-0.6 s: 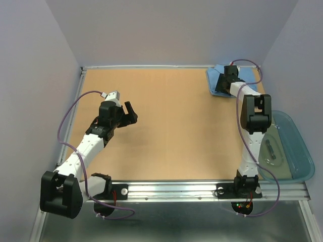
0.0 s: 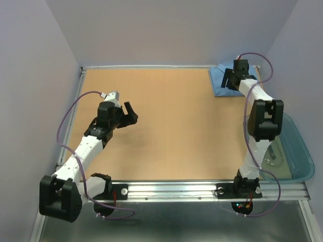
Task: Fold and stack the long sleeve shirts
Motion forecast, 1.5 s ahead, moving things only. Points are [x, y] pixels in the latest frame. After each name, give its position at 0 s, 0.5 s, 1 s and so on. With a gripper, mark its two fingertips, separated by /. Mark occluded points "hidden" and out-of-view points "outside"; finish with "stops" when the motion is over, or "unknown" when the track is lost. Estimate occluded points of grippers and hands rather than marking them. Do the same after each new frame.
robot's left gripper: [123, 119]/[137, 116] [84, 100]/[103, 95] [40, 146]/[58, 136] [53, 141]/[71, 131]
robot's right gripper: [227, 86]/[238, 88] [267, 57]/[289, 65] [274, 112]/[297, 119] [265, 117]/[287, 124]

